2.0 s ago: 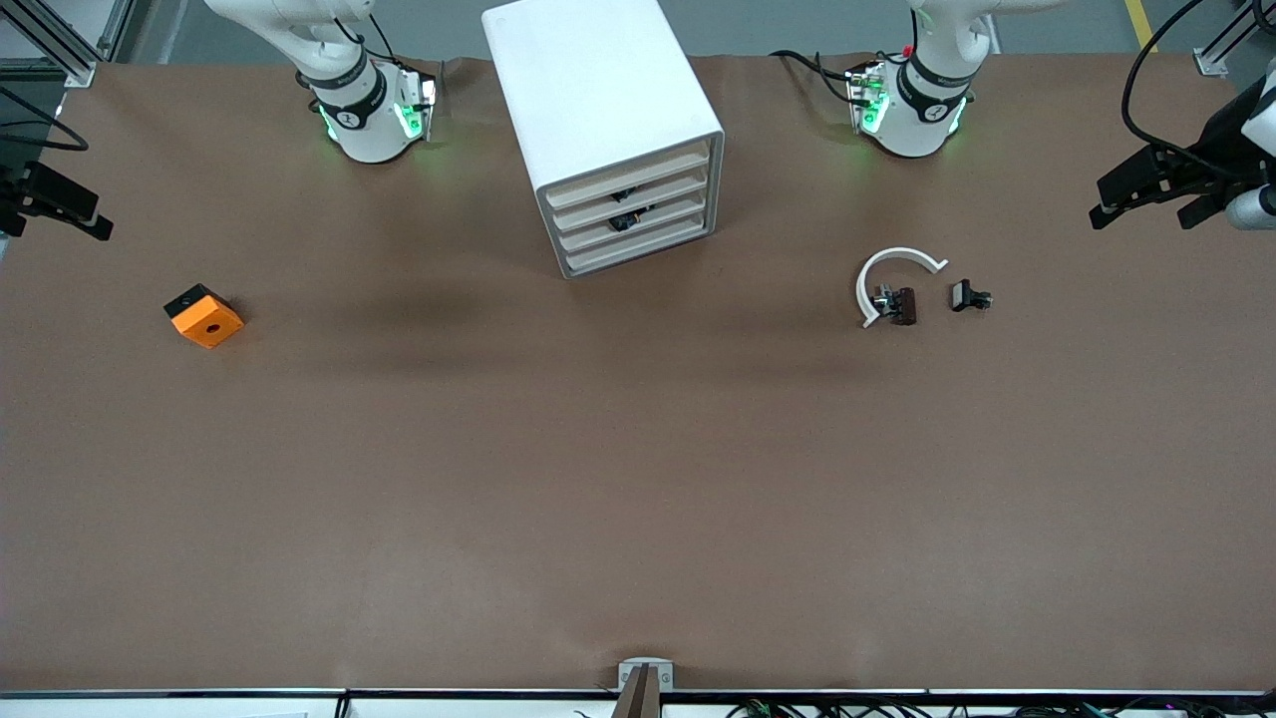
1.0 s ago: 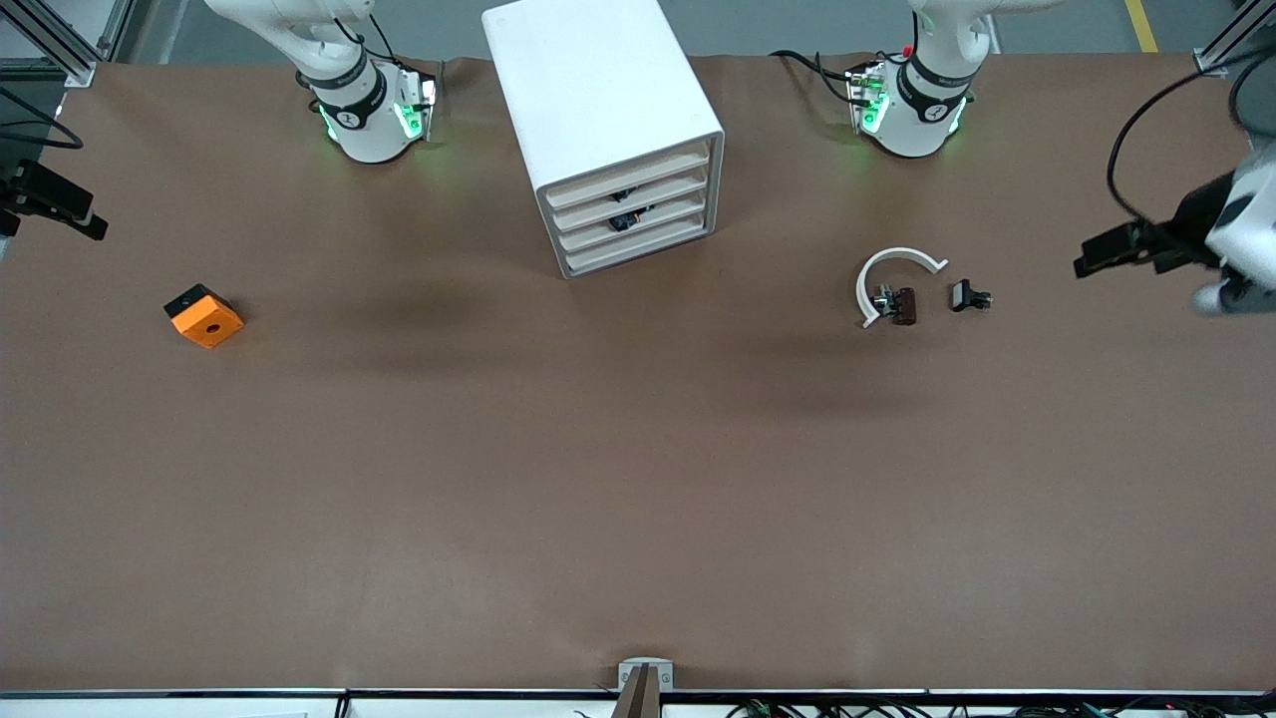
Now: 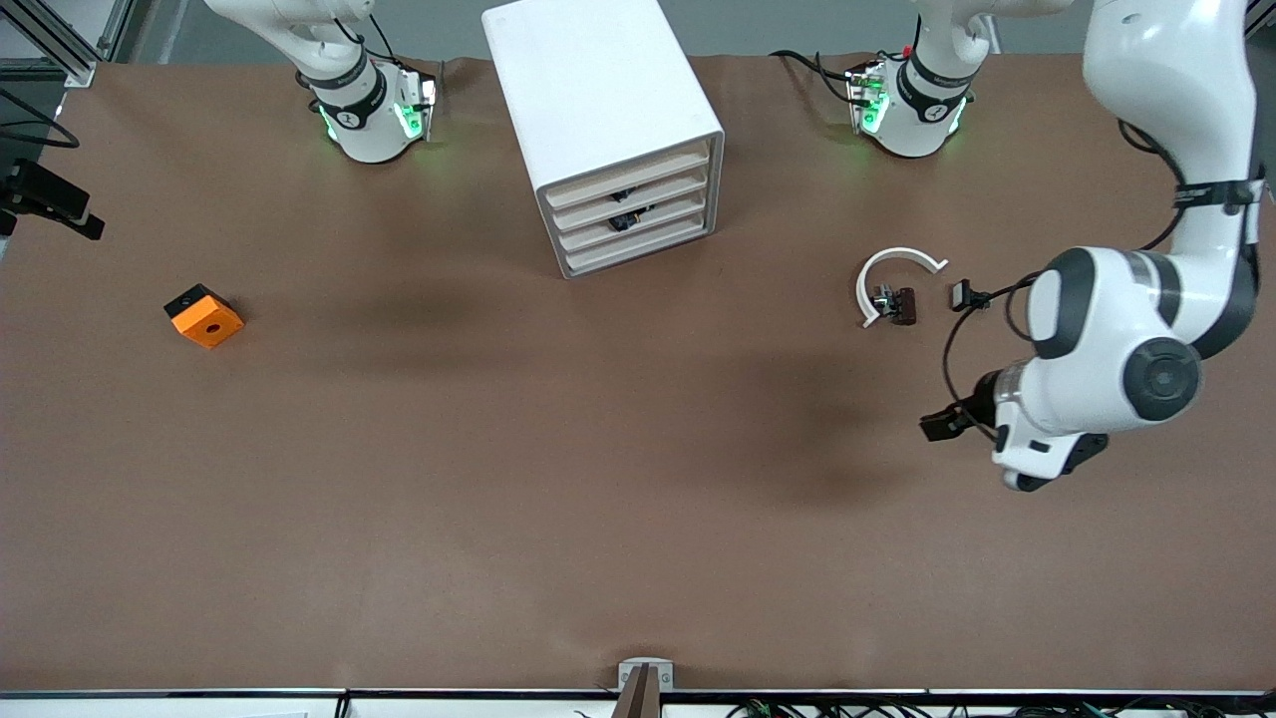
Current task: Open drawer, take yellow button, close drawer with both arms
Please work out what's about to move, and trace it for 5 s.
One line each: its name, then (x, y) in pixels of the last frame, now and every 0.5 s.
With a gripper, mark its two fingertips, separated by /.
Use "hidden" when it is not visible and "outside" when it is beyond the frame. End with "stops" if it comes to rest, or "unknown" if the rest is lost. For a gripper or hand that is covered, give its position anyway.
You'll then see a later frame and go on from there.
white cabinet drawer: (628, 164) (628, 164) (628, 164) (628, 164) (628, 164) (628, 164) (628, 164) (629, 166) (633, 179) (637, 195) (638, 197)
robot's left gripper: (924, 423)/(974, 393) (808, 390)/(841, 340) (757, 317)/(773, 264) (725, 257)/(732, 217) (690, 209)/(694, 181) (682, 187)/(684, 165) (678, 168)/(679, 150) (682, 155)/(682, 151) (698, 180)/(698, 175) (733, 222)/(734, 216) (747, 242)/(748, 231)
robot's right gripper: (17, 228)/(99, 232) (11, 227)/(93, 232) (44, 254)/(121, 258) (79, 296)/(150, 302) (69, 301)/(140, 307) (64, 300)/(136, 307) (74, 298)/(145, 309) (88, 296)/(155, 314) (218, 294)/(278, 328) (368, 271)/(419, 314) (502, 241)/(546, 288)

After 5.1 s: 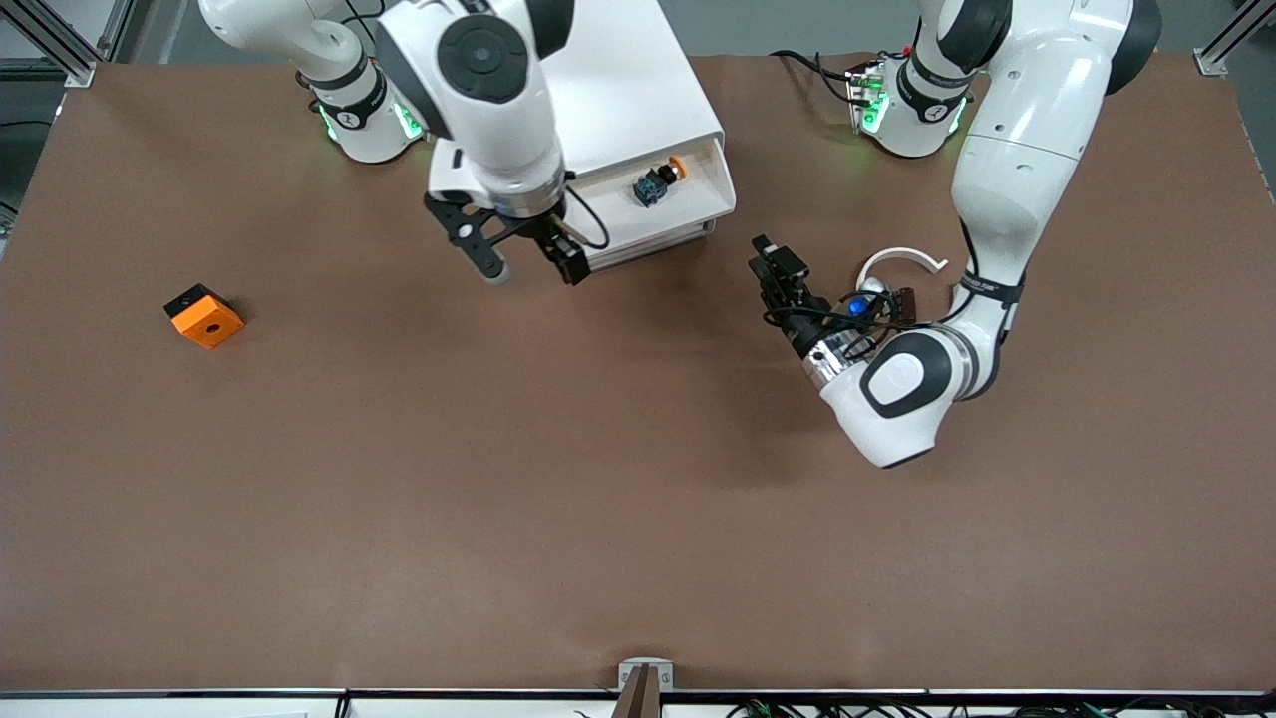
robot's left gripper: (754, 258)/(757, 239) (787, 321)/(809, 273) (814, 387)/(846, 336) (823, 421)/(856, 373) (834, 423)/(871, 379) stops
robot's right gripper: (528, 228)/(570, 276) (582, 200)/(622, 247) (614, 183)/(655, 226) (631, 188)/(673, 229) (635, 184)/(677, 224) stops

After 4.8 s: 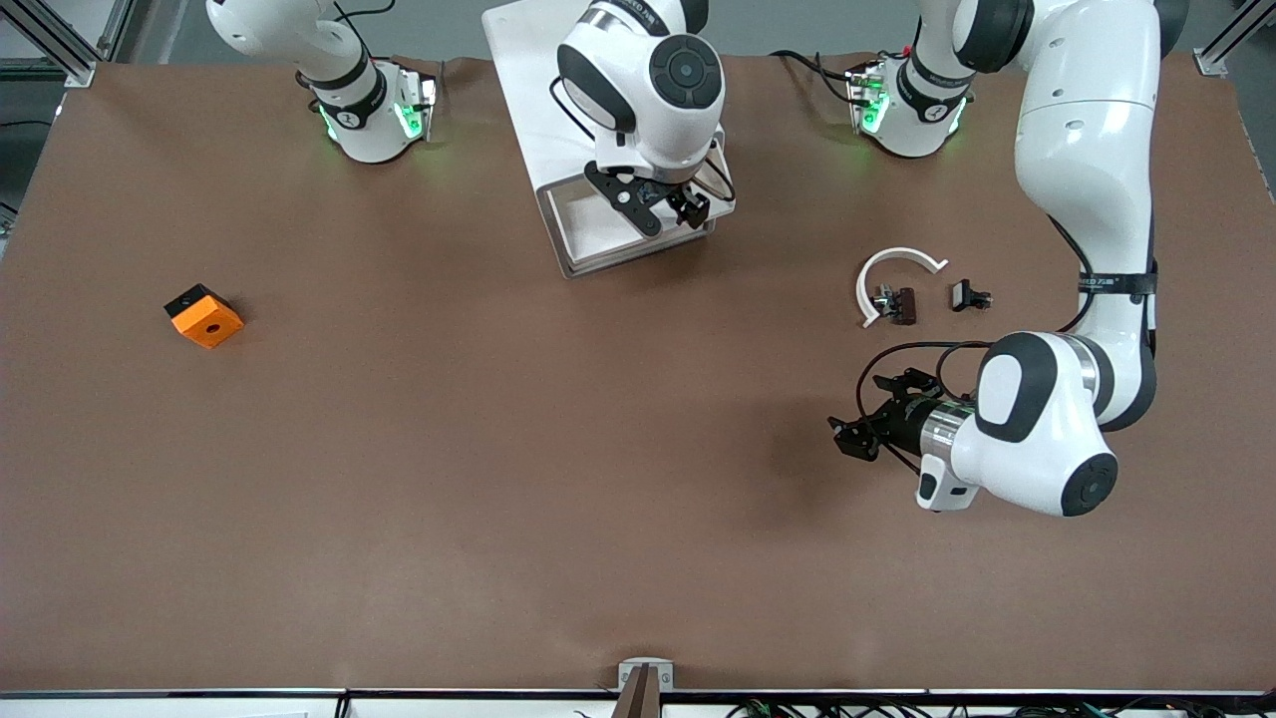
robot's left gripper: (832, 420)/(873, 382) (831, 414)/(872, 375) (827, 402)/(870, 364) (801, 368)/(841, 323) (731, 285)/(759, 238) (717, 254)/(730, 214) (700, 223)/(710, 191) (702, 204)/(704, 199) (720, 225)/(721, 220) (726, 246)/(732, 227) (748, 304)/(773, 256)
robot's right gripper: (638, 177)/(680, 217) (639, 182)/(681, 222) (640, 183)/(682, 223) (645, 184)/(687, 224) (639, 188)/(681, 229) (618, 196)/(662, 238) (614, 201)/(659, 242) (615, 201)/(660, 242) (619, 199)/(664, 241) (650, 200)/(694, 242) (656, 192)/(699, 233)

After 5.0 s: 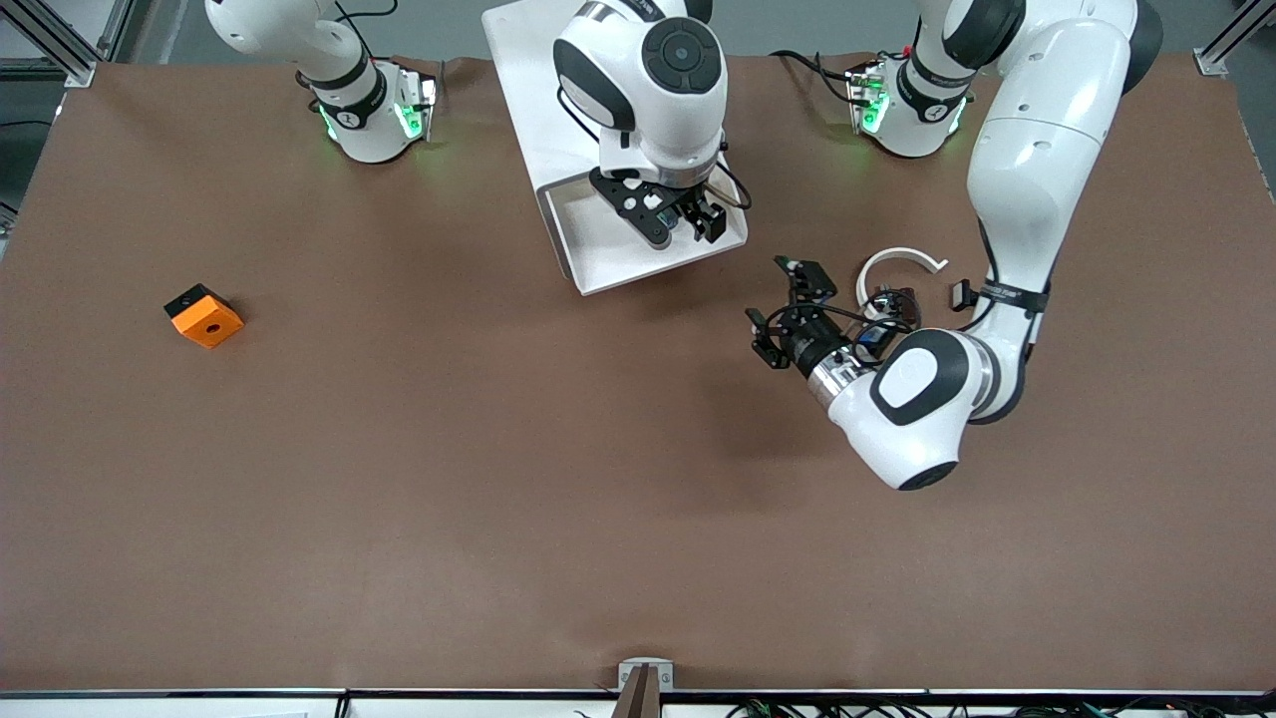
white cabinet drawer: (644, 213) (644, 213) (644, 213) (644, 213) (644, 213) (644, 213) (644, 213) (644, 213) (644, 213) (640, 206) (634, 186)
yellow push button with dark body: hidden hidden hidden hidden hidden hidden (632, 256) (431, 363) (254, 442) (268, 451) (263, 454)
robot's left gripper: (749, 305)/(775, 257) (777, 359)/(817, 316) (787, 431)/(831, 395) (815, 469)/(863, 435) (822, 486)/(870, 452) (824, 487)/(874, 454) (782, 462)/(836, 434) (724, 400)/(781, 381) (674, 320)/(729, 308) (640, 279)/(695, 266) (614, 246)/(666, 229)
robot's right gripper: (655, 193)/(699, 234) (640, 208)/(682, 249) (638, 208)/(681, 248) (639, 207)/(682, 246) (650, 212)/(679, 238) (657, 215)/(675, 233) (610, 258)/(632, 275) (410, 378)/(436, 391) (231, 457)/(256, 463) (251, 460)/(273, 467) (245, 464)/(267, 469)

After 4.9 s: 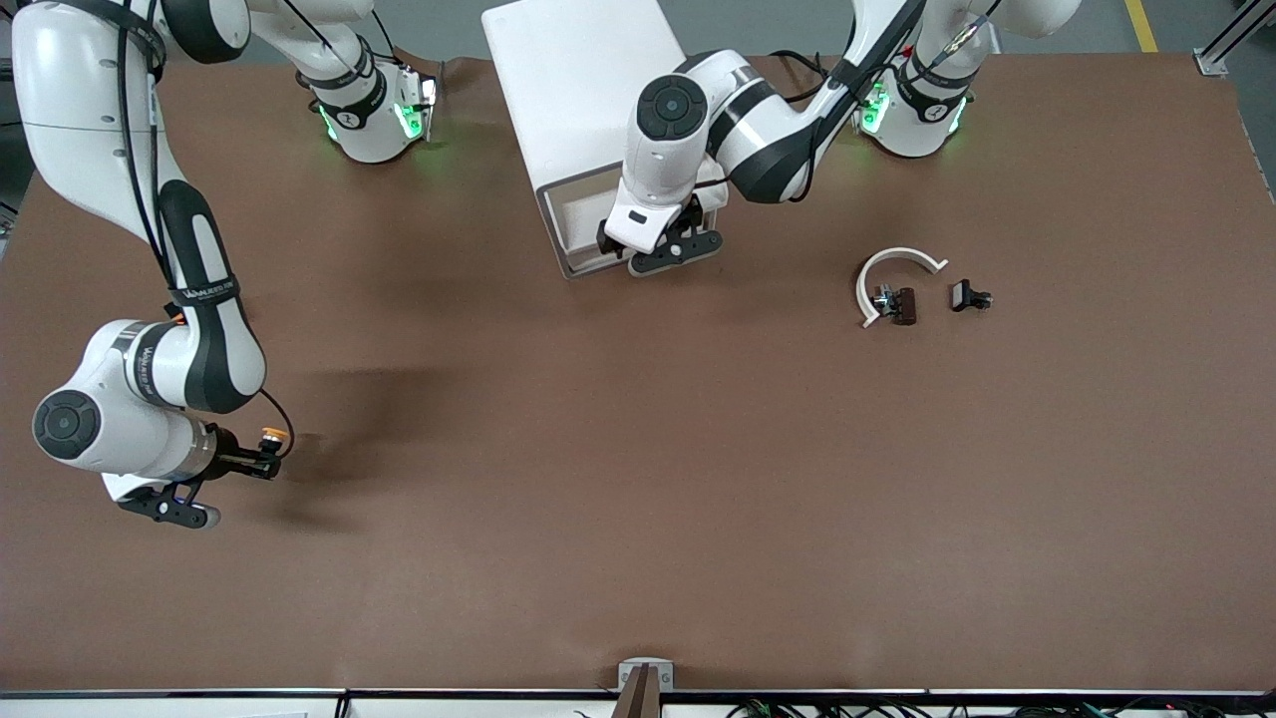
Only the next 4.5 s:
white cabinet drawer: (636, 191) (630, 171) stops
robot's left gripper: (619, 253)/(672, 236) (604, 232)/(653, 210) (593, 217)/(641, 195) (595, 236)/(643, 214) (675, 371)/(721, 337) (824, 395)/(877, 361) (1022, 314)/(1092, 305) (1107, 276)/(1182, 276) (1100, 268)/(1189, 268) (1105, 258)/(1196, 257)
robot's right gripper: (249, 461)/(271, 467) (231, 467)/(254, 472) (233, 469)/(258, 474) (197, 462)/(250, 472) (103, 379)/(167, 390) (49, 311)/(120, 322) (55, 313)/(129, 320) outside/(80, 276) (9, 228)/(91, 236) (10, 231)/(93, 237)

